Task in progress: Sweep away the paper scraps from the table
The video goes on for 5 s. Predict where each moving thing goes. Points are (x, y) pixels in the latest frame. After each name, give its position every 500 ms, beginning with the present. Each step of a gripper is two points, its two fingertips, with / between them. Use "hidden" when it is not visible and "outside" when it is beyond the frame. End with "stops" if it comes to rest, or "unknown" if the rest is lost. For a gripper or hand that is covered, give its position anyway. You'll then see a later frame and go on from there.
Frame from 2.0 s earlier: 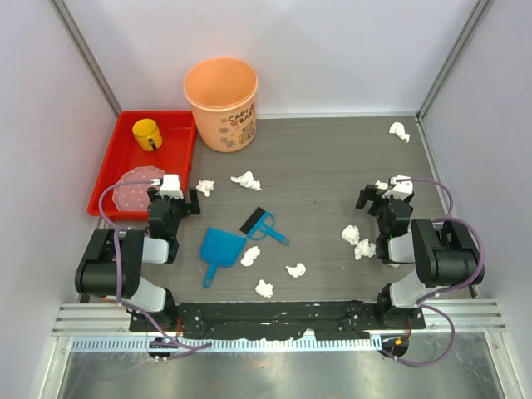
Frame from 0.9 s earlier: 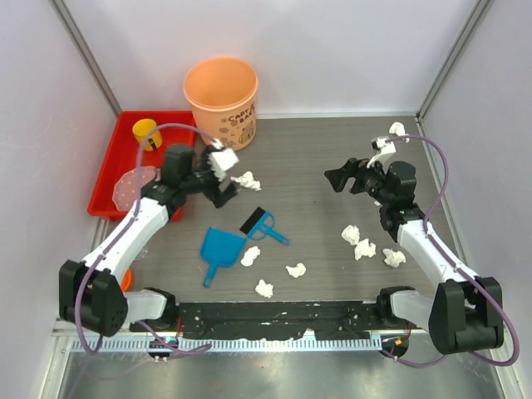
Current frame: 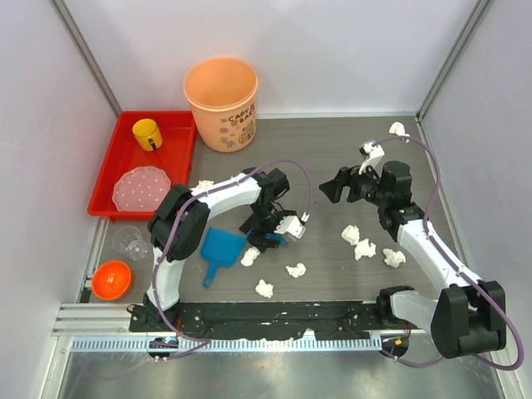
blue hand brush: (263, 227) (262, 228) (268, 209) (271, 201) (271, 201) (271, 202) (273, 201) (263, 284) (271, 262) (274, 241) (296, 236)
crumpled white paper scrap: (250, 256) (250, 256) (256, 262) (258, 265) (258, 265) (258, 265) (258, 265) (258, 265) (265, 248) (271, 234) (272, 233)
crumpled white paper scrap: (264, 288) (264, 288) (264, 288) (264, 288) (264, 288) (264, 288) (264, 288) (264, 288) (275, 262) (284, 244) (284, 243)
robot's left gripper: (276, 234)/(264, 253) (277, 236)/(274, 241) (283, 221)/(282, 222) (287, 196)/(287, 197) (285, 196)/(285, 197) (282, 192)/(283, 199) (224, 178)/(237, 203) (179, 258)/(190, 282) (185, 260)/(196, 282) (189, 262)/(197, 278) (197, 259)/(198, 260)
robot's right gripper: (321, 186)/(341, 179) (326, 183)/(348, 176) (330, 174)/(351, 179) (291, 185)/(303, 190) (286, 187)/(291, 189) (288, 189)/(289, 189) (289, 186)/(290, 185) (268, 269)/(269, 267) (270, 258)/(271, 256) (279, 228)/(280, 227) (319, 206)/(322, 205)

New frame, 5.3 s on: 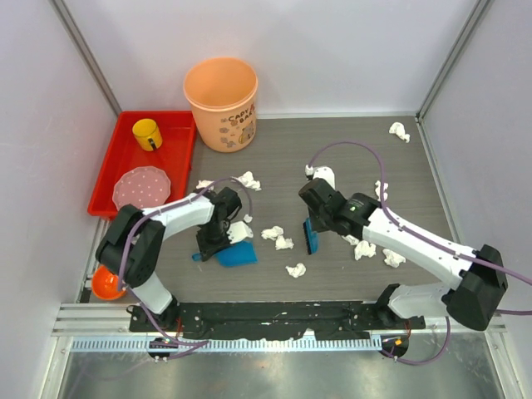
orange waste bin: (222, 105) (222, 105) (222, 105) (222, 105) (222, 105) (224, 106) (232, 113) (251, 121) (272, 126) (283, 128) (283, 128)
blue dustpan: (229, 252) (235, 244) (237, 237) (232, 221) (226, 211) (223, 212) (223, 210) (221, 200) (218, 171) (219, 125) (244, 92)
blue hand brush: (313, 233) (275, 231) (272, 214) (266, 143) (246, 94) (234, 99) (241, 101) hidden hidden hidden (320, 82)
crumpled white paper scrap: (272, 233) (255, 228) (246, 221) (235, 207) (225, 200) (222, 201) (221, 199) (219, 189) (215, 162) (217, 116) hidden
crumpled white paper scrap: (284, 243) (249, 246) (235, 242) (230, 228) (222, 220) (219, 222) (219, 219) (217, 209) (214, 181) (216, 136) hidden
robot's left gripper: (204, 256)/(205, 258) (211, 250)/(212, 252) (213, 243)/(214, 246) (208, 235)/(209, 237) (201, 230)/(203, 232) (199, 232)/(201, 234) (199, 231)/(201, 234) (197, 222)/(199, 224) (191, 202)/(193, 204) (191, 148)/(194, 150) (231, 111)/(233, 114)
robot's right gripper: (316, 221)/(318, 221) (269, 218)/(271, 217) (274, 206)/(276, 206) (284, 153)/(286, 152) (239, 58)/(241, 56) (239, 98)/(241, 97) (256, 100)/(257, 99) (273, 103)/(274, 101) (294, 114)/(296, 112) (301, 102)/(303, 101) (327, 87)/(330, 86)

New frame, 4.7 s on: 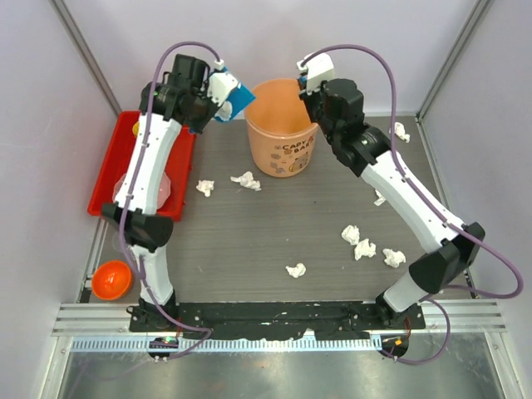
blue dustpan: (224, 101) (260, 85) (275, 76) (255, 71) (235, 65) (162, 144) (155, 160) (159, 164) (167, 173) (179, 212) (196, 246)
blue hand brush: (303, 85) (334, 79) (354, 77) (350, 81) (346, 84) (237, 143) (204, 173) (226, 186) (233, 181) hidden hidden
crumpled white paper scrap: (205, 188) hidden hidden hidden (205, 188) (205, 188) (206, 188) (218, 190) (240, 195) (245, 196) (246, 217)
crumpled white paper scrap: (246, 180) (246, 180) (246, 180) (246, 180) (246, 180) (246, 180) (246, 180) (247, 182) (250, 188) (249, 189) (249, 209)
robot's left gripper: (202, 124)/(204, 126) (249, 93)/(250, 96) (260, 81)/(259, 84) (259, 70)/(259, 72) (211, 84)/(213, 87) (144, 183)/(147, 184) (143, 193)/(147, 194) (145, 193)/(149, 194) (157, 203)/(160, 204) (160, 238)/(162, 240) (170, 260)/(171, 263)
robot's right gripper: (313, 93)/(315, 92) (339, 90)/(342, 90) (367, 84)/(370, 83) (367, 86)/(370, 86) (359, 89)/(363, 89) (240, 137)/(243, 136) (208, 164)/(209, 164) (233, 173)/(235, 173) (242, 172)/(244, 171) (243, 160)/(244, 158) (256, 197)/(256, 195)

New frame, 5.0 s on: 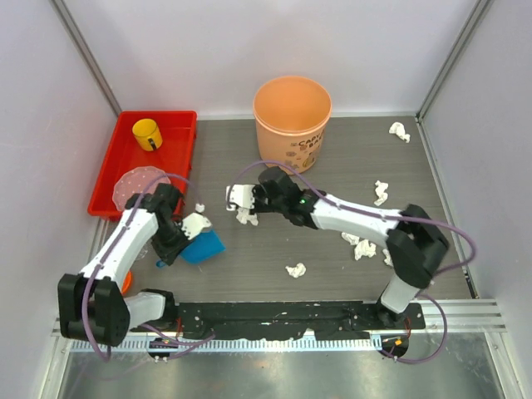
blue dustpan: (195, 246) (205, 247) (213, 240) (220, 231) (228, 219) (236, 173) (243, 111) (268, 78) (285, 85) (276, 58) (217, 100)
blue hand brush: hidden hidden (274, 213) (250, 218) (270, 191) (304, 178) (326, 185) (335, 189) (337, 190) (299, 214) (285, 257)
crumpled white paper scrap: (246, 217) (246, 225) (242, 228) (223, 239) (232, 226) (240, 181) (247, 122) (273, 98) hidden hidden hidden
crumpled white paper scrap: (249, 209) (257, 214) (252, 217) (230, 228) (237, 217) (242, 172) (249, 113) (274, 90) hidden hidden hidden
robot's left gripper: (169, 260)/(170, 262) (178, 254)/(179, 257) (188, 247)/(189, 250) (194, 243)/(195, 245) (205, 233)/(207, 235) (216, 196)/(218, 197) (223, 133)/(226, 135) (244, 107)/(247, 109) (260, 90)/(261, 93) (250, 69)/(252, 72) (185, 136)/(188, 139)
robot's right gripper: (256, 196)/(256, 194) (278, 176)/(280, 175) (265, 200)/(267, 199) (246, 209)/(248, 208) (271, 185)/(273, 184) (310, 170)/(312, 169) (333, 179)/(336, 178) (340, 181)/(343, 180) (341, 183)/(344, 183) (310, 200)/(312, 199) (291, 251)/(292, 249)

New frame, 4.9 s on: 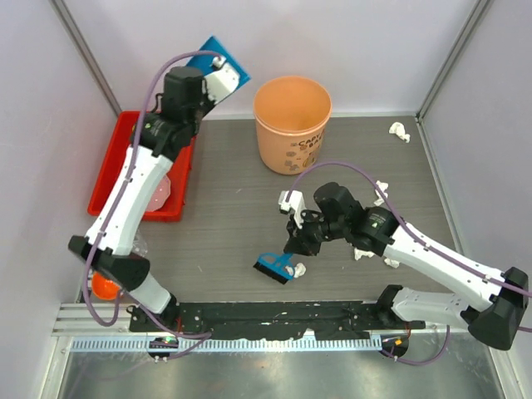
blue dustpan: (216, 71) (219, 169) (234, 217) (252, 239) (268, 241) (272, 235) (272, 227) (267, 207) (252, 144) (237, 82) (278, 74)
blue hand brush: (277, 264) (304, 238) (354, 219) (382, 225) (351, 228) (316, 224) (298, 216) (315, 202) (324, 202) (333, 201) (336, 201)
crumpled white paper scrap: (296, 270) (313, 239) (316, 232) (317, 231) (310, 230) (290, 229) (271, 225) (261, 207) (249, 151) (237, 96) hidden
crumpled white paper scrap: hidden (351, 234) (351, 234) (351, 234) (331, 229) (303, 222) (281, 216) (274, 201) (259, 145) (244, 90) hidden
crumpled white paper scrap: (364, 249) (364, 249) (364, 249) (364, 249) (337, 247) (298, 243) (263, 242) (248, 248) stops
robot's left gripper: (190, 98)/(192, 101) (193, 185)/(195, 187) (201, 228)/(202, 231) (227, 245)/(228, 248) (243, 245)/(244, 248) (249, 240)/(249, 243) (246, 233)/(247, 235) (244, 227)/(245, 229) (215, 194)/(217, 196) (213, 111)/(216, 113) (259, 87)/(261, 90)
robot's right gripper: (286, 249)/(286, 247) (304, 226)/(305, 225) (340, 198)/(343, 197) (388, 210)/(390, 210) (354, 215)/(357, 214) (312, 206)/(315, 206) (302, 202)/(304, 202) (323, 189)/(326, 188) (336, 181)/(339, 180) (338, 188)/(341, 188) (341, 190)/(343, 190)

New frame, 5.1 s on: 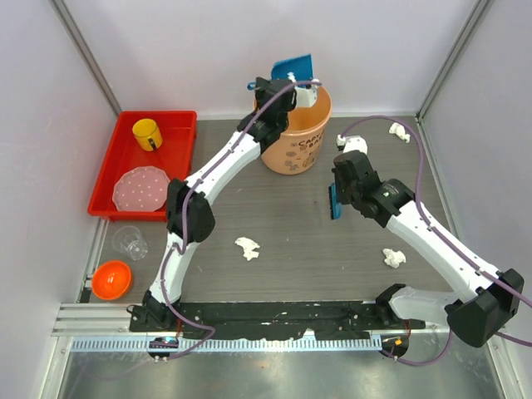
blue dustpan: (286, 75) (294, 66) (276, 57) (220, 135) (222, 157) (223, 179) (224, 200) (222, 209) stops
blue hand brush: (336, 201) (358, 184) (393, 137) hidden hidden hidden hidden hidden hidden (416, 208) (410, 221)
crumpled white paper scrap: (400, 131) (400, 131) hidden hidden hidden hidden hidden hidden (357, 210) stops
crumpled white paper scrap: hidden (381, 193) (381, 193) (381, 193) hidden hidden hidden (404, 195) hidden (385, 200) (384, 200)
robot's left gripper: (259, 82)/(260, 85) (264, 63)/(264, 66) (246, 70)/(247, 73) (196, 159)/(199, 162) (201, 198)/(203, 200) (204, 207)/(206, 209) (202, 221)/(204, 223) (199, 227)/(201, 229) stops
robot's right gripper: (342, 189)/(345, 189) (364, 175)/(366, 175) (403, 122)/(406, 123) (408, 102)/(410, 101) (387, 125)/(388, 123) (358, 162)/(359, 161) (383, 158)/(384, 156) (390, 158)/(392, 157) (362, 194)/(363, 191) (417, 186)/(419, 186) (411, 210)/(413, 211)

